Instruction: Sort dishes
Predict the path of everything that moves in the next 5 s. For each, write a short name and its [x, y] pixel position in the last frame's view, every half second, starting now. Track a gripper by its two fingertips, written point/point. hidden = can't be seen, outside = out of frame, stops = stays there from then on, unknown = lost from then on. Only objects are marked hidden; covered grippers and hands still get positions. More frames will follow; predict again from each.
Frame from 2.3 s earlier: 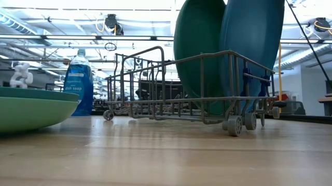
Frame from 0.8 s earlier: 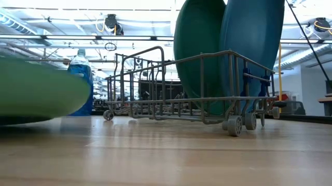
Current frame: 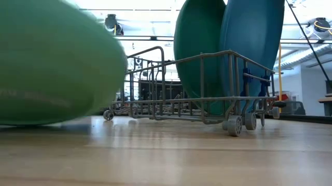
light green plate: [47, 65] [46, 111] [54, 125] [55, 121] [50, 120] [47, 119] [46, 119] [46, 118] [47, 118] stops
dark teal plate: hidden [46, 91] [55, 101] [55, 101] [51, 102] [48, 102] [47, 102] [47, 102] [51, 87] [58, 62] [78, 25]
robot's left gripper: outside [27, 13]/outside outside outside [49, 28]/[42, 8] [2, 94]/outside outside outside outside [41, 21]/[41, 20] outside

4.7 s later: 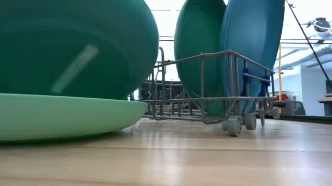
light green plate: [49, 117] [49, 117] [49, 117] [50, 117] [50, 118] [51, 118] [51, 111] [53, 90] [57, 118] stops
dark teal plate: [65, 48] [80, 24] [69, 53] [62, 71] [56, 89] [51, 103] [52, 96] [58, 64] [67, 56] [78, 52] [69, 24]
robot's right gripper: outside outside outside outside outside outside outside outside outside [65, 15]/[66, 30] outside

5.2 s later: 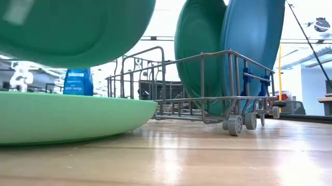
dark teal plate: [65, 13] hidden hidden hidden hidden hidden hidden hidden [231, 1] [236, 0] [239, 0]
gray wire dish rack: [193, 92] [193, 92] [193, 92] [193, 92] [191, 92] [182, 91] [172, 91] [176, 90] stops
dark green plate: [203, 52] [203, 52] [203, 52] [203, 52] [202, 52] [200, 58] [203, 65] [209, 64] stops
blue plate: [251, 47] [251, 47] [251, 47] [251, 47] [251, 47] [244, 53] [238, 62] [243, 62] stops
robot's left gripper: outside outside outside [115, 55]/[111, 56] [114, 81]/[107, 83] [108, 90]/[106, 91] [110, 87]/[109, 88] [121, 77]/[119, 79] [134, 61]/[132, 62] outside outside

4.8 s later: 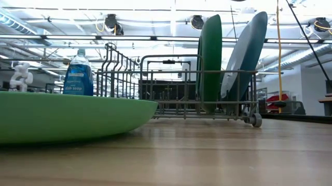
dark teal plate: [239, 0] hidden hidden hidden hidden [303, 1] [316, 8] [279, 5] [241, 7] [238, 17] [237, 31]

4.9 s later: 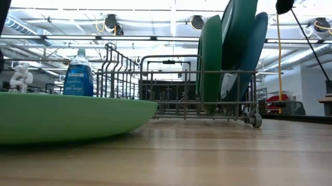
dark teal plate: [238, 28] [233, 41] [232, 50] [231, 50] [230, 53] [232, 53] [231, 52] [229, 50] [231, 51] stops
robot's right gripper: outside outside [227, 10]/[227, 11] [226, 6]/[226, 7] [224, 14]/[224, 14] [227, 10]/[232, 17] [226, 3]/[236, 14] outside/[237, 0] outside outside outside

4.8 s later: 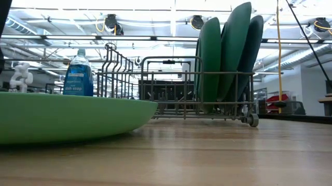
dark teal plate: [233, 53] [233, 53] [233, 53] [233, 53] [233, 53] [233, 53] [233, 53] [227, 53] [222, 49] stops
gray wire dish rack: [176, 90] [176, 90] [176, 90] [176, 90] [176, 90] [176, 90] [176, 90] [174, 90] [169, 90] stops
dark green plate: [210, 65] [210, 65] [210, 65] [210, 65] [210, 65] [210, 65] [210, 65] [207, 65] [200, 63] stops
blue plate: [244, 64] [244, 64] [244, 64] [244, 64] [244, 64] [244, 64] [244, 64] [242, 64] [236, 61] stops
robot's right gripper: outside outside outside outside outside outside [237, 17]/[237, 17] [226, 24]/[226, 24] [223, 17]/[223, 17] [234, 3]/[231, 3] [244, 6]/[236, 4]

